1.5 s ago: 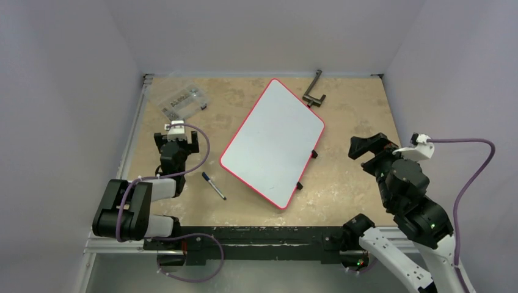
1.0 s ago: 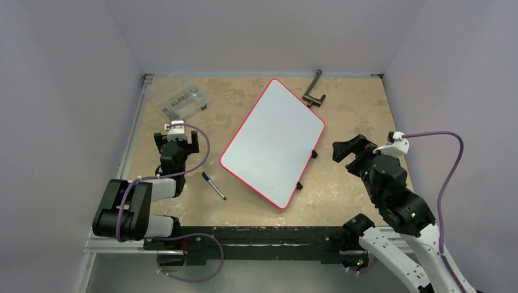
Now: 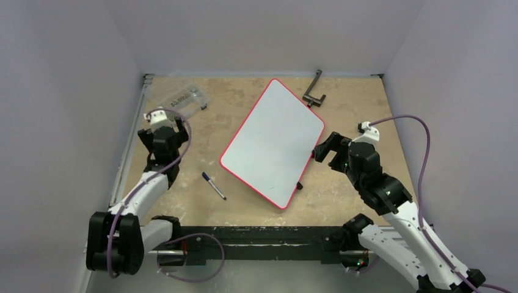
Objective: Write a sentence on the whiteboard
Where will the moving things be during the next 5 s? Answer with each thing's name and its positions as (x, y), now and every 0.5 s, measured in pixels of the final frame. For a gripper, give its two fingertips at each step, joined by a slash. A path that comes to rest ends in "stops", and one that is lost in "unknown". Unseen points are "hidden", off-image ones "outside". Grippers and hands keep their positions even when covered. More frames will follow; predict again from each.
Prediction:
white marker pen: (215, 187) (215, 187) (215, 187) (215, 187) (215, 187) (215, 187) (213, 188) (213, 189) (214, 189) (212, 185) (202, 172)
blue marker cap: (206, 176) (206, 176) (206, 176) (206, 176) (206, 176) (206, 176) (205, 177) (205, 177) (207, 177) (204, 174) (193, 160)
robot's left gripper: (153, 137)/(177, 128) (153, 169)/(172, 151) (172, 186)/(189, 171) (185, 187)/(200, 174) (192, 184)/(204, 174) (197, 179)/(206, 172) (202, 174)/(203, 173) (199, 177)/(207, 172) (207, 180)/(209, 179) (206, 179)/(207, 179) (187, 160)/(188, 159)
robot's right gripper: (316, 146)/(339, 154) (316, 145)/(339, 151) (318, 146)/(340, 153) (318, 150)/(341, 156) (317, 151)/(340, 158) (316, 152)/(339, 158) (315, 152)/(338, 158) (315, 152)/(338, 158) (315, 152)/(338, 158) (311, 152)/(333, 156) (295, 150)/(311, 145)

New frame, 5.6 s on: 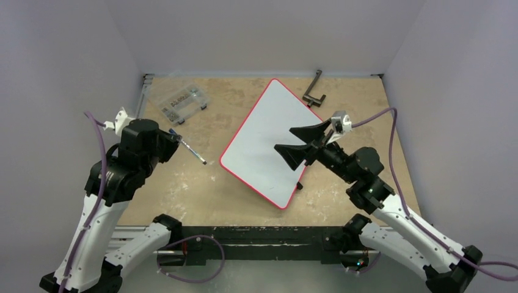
white marker pen: (189, 148) (209, 131) (221, 126) (221, 125) (221, 125) (222, 125) (222, 125) (222, 125) (222, 123) (225, 122) (228, 123)
blue marker cap: (174, 134) (192, 119) (205, 115) (205, 116) (205, 117) (206, 116) (206, 116) (206, 115) (205, 114) (209, 114) (212, 115)
robot's left gripper: (178, 138)/(179, 137) (197, 122)/(198, 121) (209, 119)/(209, 118) (210, 120)/(210, 119) (210, 120)/(210, 119) (210, 119)/(210, 118) (212, 119)/(212, 118) (211, 119)/(210, 117) (209, 117)/(209, 116) (201, 129)/(202, 108) (202, 124)/(203, 108)
robot's right gripper: (275, 145)/(289, 128) (245, 148)/(259, 123) (226, 144)/(241, 118) (216, 134)/(232, 114) (217, 126)/(228, 113) (213, 127)/(223, 115) (212, 123)/(220, 114) (211, 122)/(217, 115) (213, 119)/(214, 118) (213, 120)/(214, 118) (222, 119)/(223, 118)

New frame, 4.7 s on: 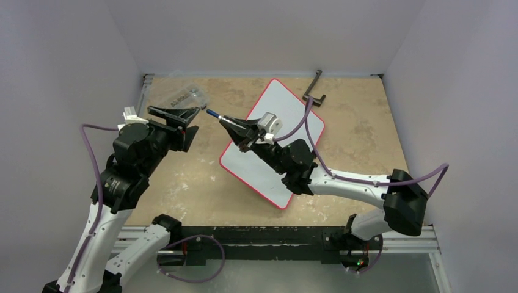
white marker pen: (228, 121) (227, 124) (227, 125) (227, 130) (228, 137) (232, 139) (240, 139) (250, 141) (262, 149) (276, 157) (283, 161)
blue marker cap: (213, 113) (212, 117) (211, 119) (211, 124) (212, 132) (205, 136) (183, 137) (172, 145) (183, 165) (195, 184) (202, 189)
robot's left gripper: (197, 125)/(198, 109) (210, 120)/(211, 108) (211, 117)/(211, 113) (210, 119)/(210, 117) (211, 127)/(211, 125) (202, 126)/(202, 124) (181, 120)/(180, 118) (161, 139)/(161, 137) (182, 165)/(183, 164) (195, 183)/(196, 182) (198, 187)/(202, 185)
robot's right gripper: (221, 118)/(223, 117) (220, 122)/(221, 120) (217, 124)/(218, 123) (218, 127)/(219, 125) (221, 135)/(222, 134) (223, 139)/(224, 137) (229, 139)/(230, 138) (243, 140)/(244, 138) (256, 147)/(257, 146) (269, 154)/(271, 153) (276, 159)/(277, 158)

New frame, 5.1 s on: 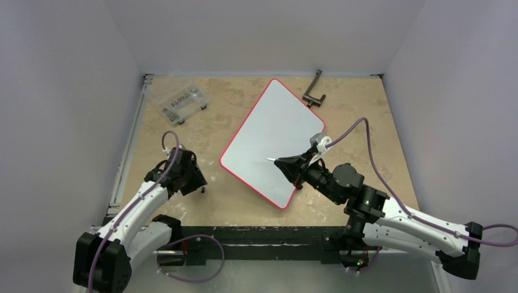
white marker pen: (284, 162) (286, 163) (286, 162) (288, 156) (294, 152) (298, 154) (297, 156) (295, 156) (292, 156) stops
red-framed whiteboard: (273, 143) (273, 143) (273, 143) (273, 143) (273, 143) (280, 145) (283, 147) stops
robot's left gripper: (196, 188)/(205, 183) (186, 189)/(206, 178) (193, 147)/(213, 142) (226, 117)/(240, 117) (245, 117)/(253, 115) (266, 120)/(270, 120) (265, 128)/(281, 130) (242, 123)/(256, 120) (252, 130)/(260, 127) (260, 134)/(264, 132) (261, 136)/(264, 135)
robot's right gripper: (276, 160)/(278, 159) (278, 162)/(279, 161) (281, 160)/(282, 159) (279, 154)/(281, 154) (286, 150)/(287, 149) (291, 153)/(293, 152) (291, 155)/(293, 154) (286, 155)/(288, 154) (284, 155)/(285, 154) stops

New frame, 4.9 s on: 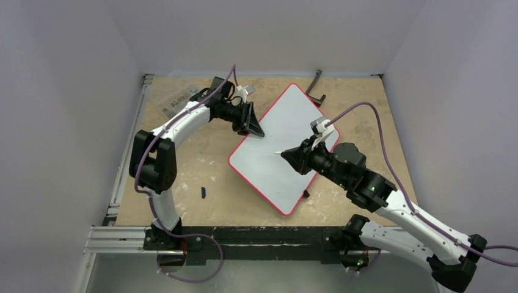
white marker pen: (291, 154) (280, 155) (270, 157) (263, 158) (256, 159) (254, 158) (264, 167) (262, 162) (259, 161) (260, 157) (260, 150)
robot's right gripper: (283, 152)/(284, 151) (281, 151)/(282, 150) (262, 155)/(263, 154) (253, 162)/(254, 160) (249, 158)/(249, 157) (247, 157)/(247, 156) (256, 167)/(257, 165) (255, 162)/(256, 161) (252, 160)/(252, 159) (253, 156)/(254, 155) (256, 151)/(257, 150)

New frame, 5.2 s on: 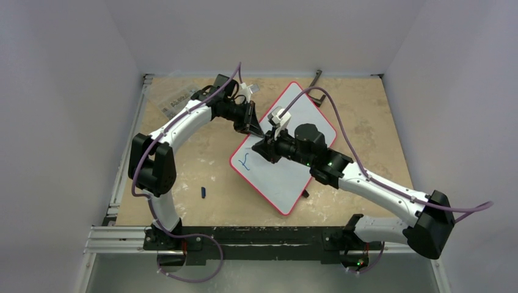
white marker pen: (261, 147) (259, 146) (259, 147) (265, 154) (268, 157) (265, 154) (260, 151) (262, 151) stops
robot's right gripper: (254, 146)/(255, 145) (250, 144)/(251, 143) (251, 145)/(252, 144) (258, 154)/(259, 153) (268, 157)/(269, 156) (257, 153)/(258, 152) (253, 149)/(254, 148) (259, 156)/(260, 155) (265, 160)/(266, 159) (259, 150)/(260, 149) (258, 150)/(259, 149)

